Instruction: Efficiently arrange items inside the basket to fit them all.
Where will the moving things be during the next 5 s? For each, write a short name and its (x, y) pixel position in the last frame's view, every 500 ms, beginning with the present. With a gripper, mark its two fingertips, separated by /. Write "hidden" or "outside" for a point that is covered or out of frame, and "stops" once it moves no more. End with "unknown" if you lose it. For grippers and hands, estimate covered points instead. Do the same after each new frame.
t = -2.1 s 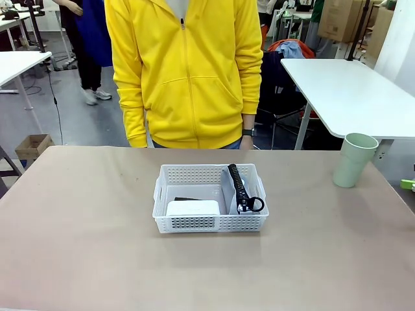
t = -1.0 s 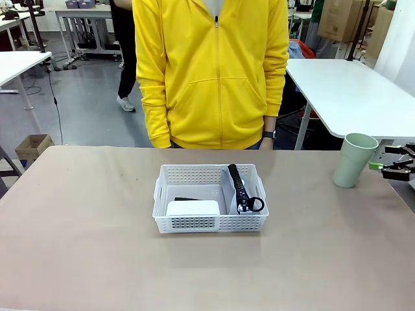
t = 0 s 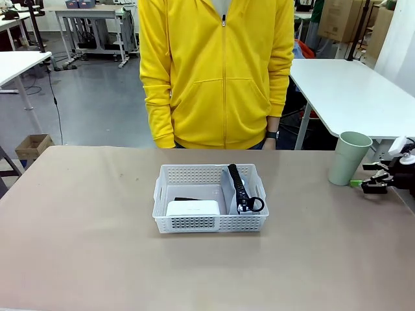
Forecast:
light green plastic cup: (349, 158) (349, 158) (349, 158) (350, 158) (351, 159) (351, 161) (391, 141) (411, 185) (390, 162) (368, 140) (341, 123)
robot's right gripper: (365, 167)/(353, 181) (352, 171)/(343, 185) (344, 167)/(334, 179) (350, 155)/(341, 165) (346, 151)/(343, 155) (348, 153)/(345, 158) (386, 129)/(390, 144) outside outside outside (308, 110)/(323, 132)

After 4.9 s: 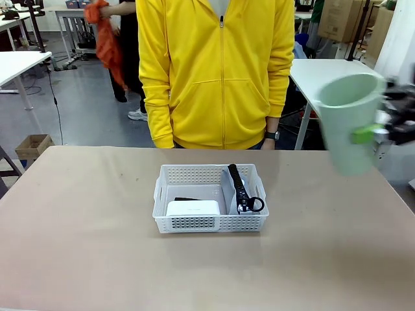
light green plastic cup: (351, 122) (300, 125) (250, 129) (215, 137) (204, 151) (193, 166) (196, 170) (198, 174) (193, 173) (191, 178) (195, 184)
robot's right gripper: (337, 111)/(355, 134) (221, 123)/(228, 141) (214, 126)/(220, 145) (205, 121)/(205, 140) (188, 140)/(179, 157) (193, 157)/(183, 174) (193, 170)/(188, 189) (194, 166)/(191, 186) (188, 166)/(186, 186) (186, 170)/(184, 189) (187, 171)/(184, 191)

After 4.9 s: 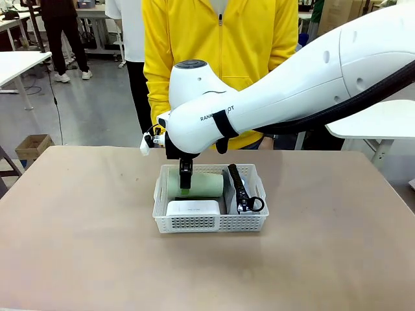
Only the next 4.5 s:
robot's right gripper: (187, 171)/(185, 191) (186, 171)/(183, 191) (200, 143)/(194, 161) (201, 142)/(195, 160) (201, 142)/(195, 159) (206, 132)/(195, 142) (292, 113)/(288, 95) (347, 154)/(359, 128) (347, 149)/(359, 123) (347, 150)/(360, 123)

